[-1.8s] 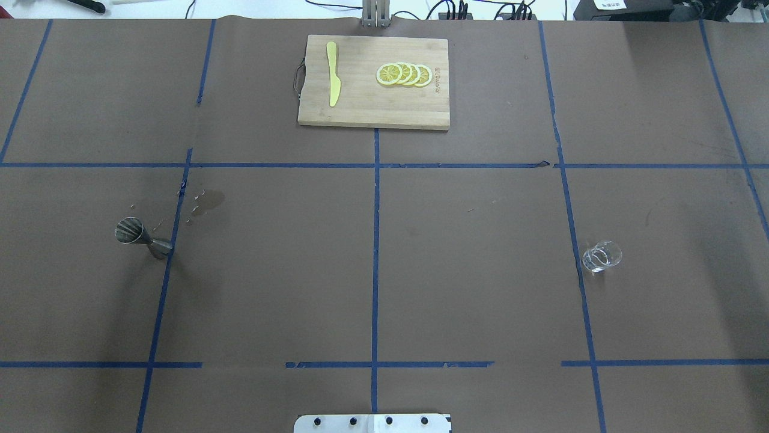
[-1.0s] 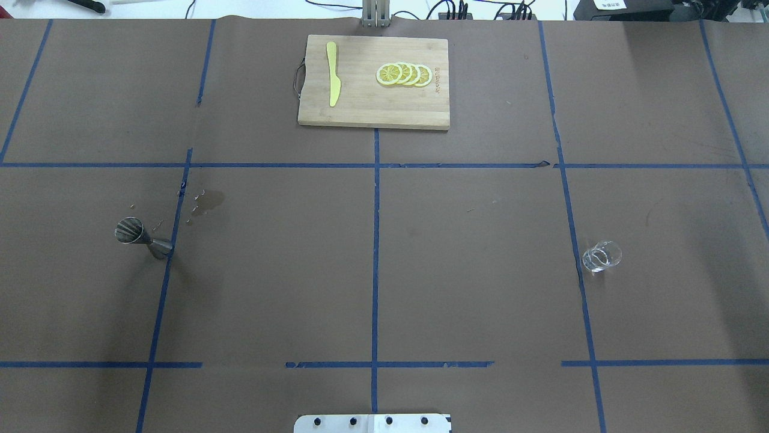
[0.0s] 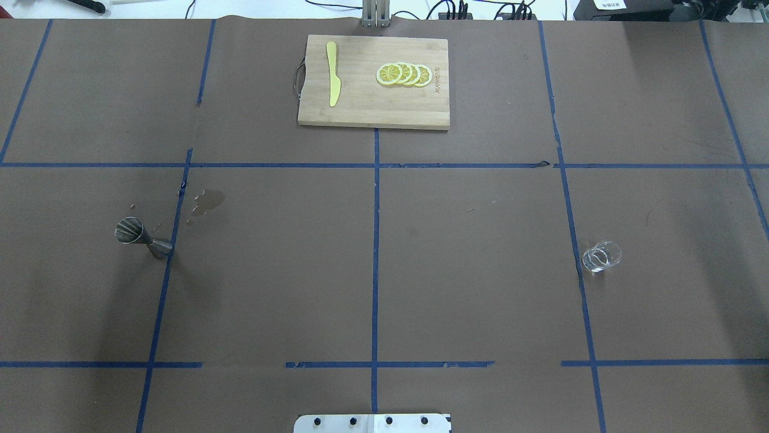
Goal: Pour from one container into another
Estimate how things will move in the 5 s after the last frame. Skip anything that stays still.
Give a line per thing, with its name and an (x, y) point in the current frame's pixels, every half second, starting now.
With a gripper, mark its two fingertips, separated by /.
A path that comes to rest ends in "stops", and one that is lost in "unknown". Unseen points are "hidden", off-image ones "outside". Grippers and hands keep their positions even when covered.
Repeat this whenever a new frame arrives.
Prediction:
robot's left gripper: outside outside outside outside outside/(12, 154) (29, 157)/(67, 174) (67, 190)/(108, 204) (89, 220)/(132, 234) (105, 226)/(148, 240) (120, 233)/(162, 247) (124, 235)/(166, 249)

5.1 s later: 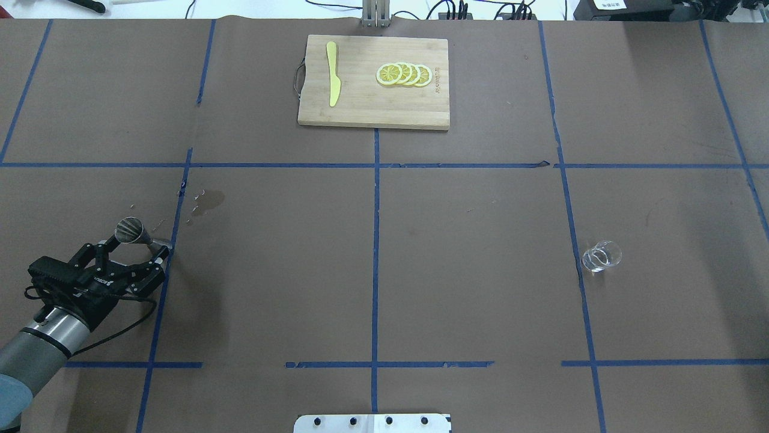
steel double-cone jigger: (144, 238) (144, 238) (144, 238) (144, 238) (144, 238) (144, 238) (142, 236) (142, 233) (148, 227) (160, 208) (204, 192)
robot's left gripper: (124, 235)/(166, 249) (126, 237)/(167, 251) (130, 238)/(171, 252) (138, 239)/(173, 251) (142, 235)/(167, 243) (142, 232)/(164, 240) (149, 233)/(158, 236) (150, 234)/(158, 237) (157, 224)/(165, 229) (169, 203)/(176, 211) (214, 188)/(219, 198)

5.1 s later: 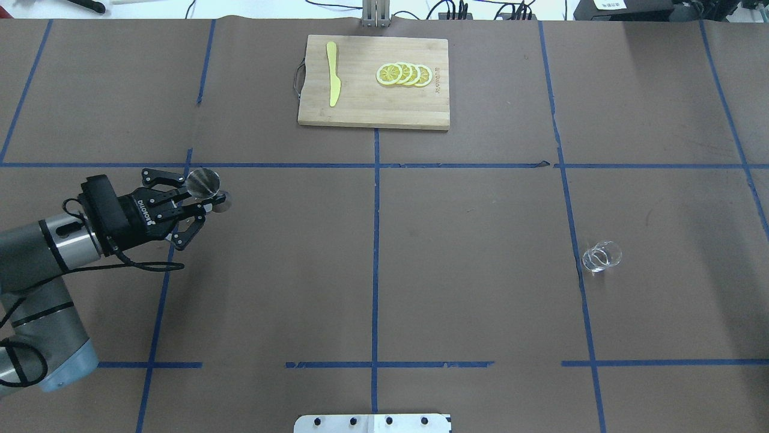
steel double-cone jigger: (209, 190) (285, 183) (340, 183) (372, 198) stops
robot's left gripper: (221, 186)/(226, 197) (294, 185)/(297, 196) (348, 186)/(350, 196) (379, 202)/(381, 213) stops
robot's right gripper: outside outside outside outside outside (689, 141)/(745, 147) (635, 168)/(689, 174) (602, 202)/(653, 208) (593, 227)/(643, 231) (586, 242)/(634, 244) (584, 246)/(632, 247)

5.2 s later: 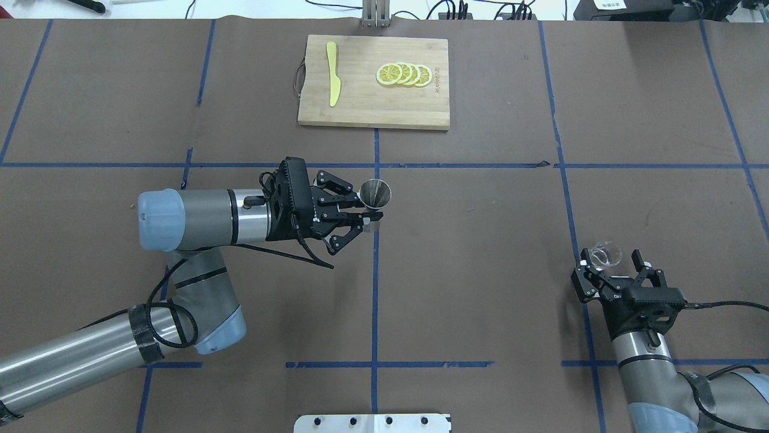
small clear glass cup: (602, 256) (602, 256) (602, 256) (602, 256) (602, 255) (601, 252) (598, 243) (595, 222) (555, 186) (500, 150) (463, 137)
robot's right gripper: (585, 248)/(633, 249) (586, 252)/(633, 253) (583, 254)/(627, 254) (577, 253)/(619, 253) (584, 250)/(613, 250) (585, 246)/(610, 246) (582, 236)/(608, 235) (578, 215)/(605, 211) (541, 183)/(568, 176) (483, 148)/(511, 140) (446, 135)/(476, 124)

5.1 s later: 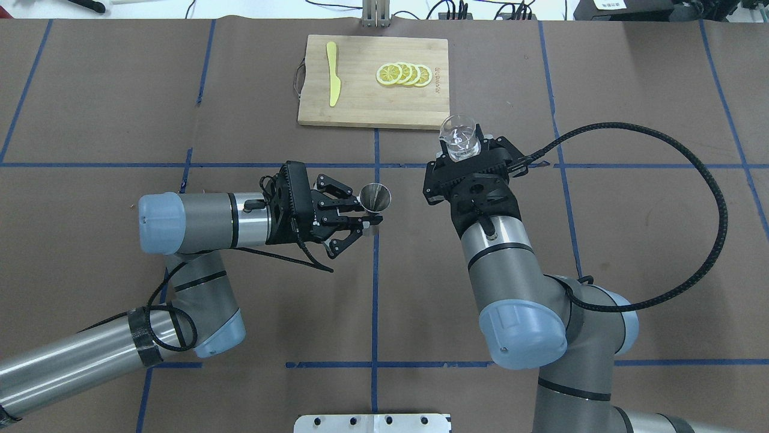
small clear glass cup: (459, 136) (446, 145) (432, 153) (418, 159) (409, 164) stops
robot's right gripper: (444, 136)/(474, 125) (436, 149)/(464, 135) (424, 156)/(450, 140) (413, 160)/(438, 142) (403, 167)/(427, 148) (403, 166)/(425, 146) (403, 166)/(422, 146) (402, 170)/(420, 148) (403, 166)/(418, 144) stops

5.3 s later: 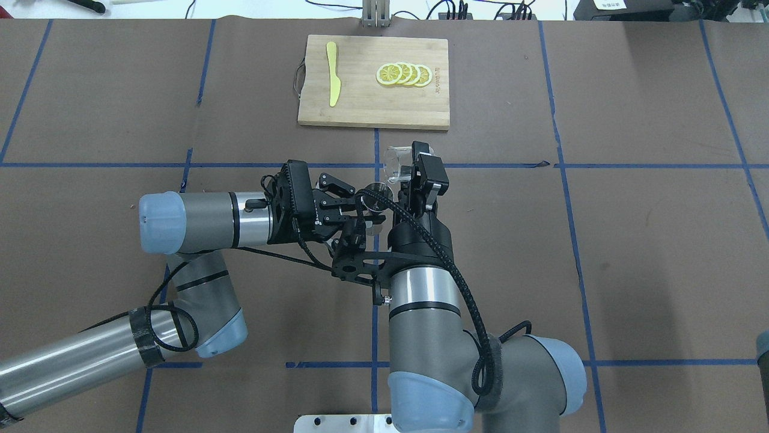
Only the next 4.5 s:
steel double-cone jigger: (375, 207) (375, 207) (375, 207) (375, 207) (375, 207) (373, 205) (370, 201) (366, 197) (336, 190) (294, 182)
small clear glass cup: (406, 164) (406, 164) (406, 163) (405, 161) (399, 152) (408, 150) (433, 153) (457, 157) (471, 159) (481, 161)
robot's left gripper: (383, 208)/(385, 219) (383, 208)/(385, 219) (383, 208)/(385, 219) (383, 208)/(385, 219) (383, 208)/(385, 219) (382, 208)/(385, 219) (380, 206)/(383, 217) (377, 199)/(380, 210) (357, 191)/(360, 202) (304, 183)/(307, 194)
robot's right gripper: (406, 163)/(417, 140) (406, 163)/(417, 139) (406, 162)/(417, 139) (405, 161)/(416, 137) (400, 151)/(415, 126) (395, 151)/(416, 127) (405, 150)/(430, 129) (440, 152)/(468, 133) (461, 159)/(490, 143) (465, 160)/(494, 143)

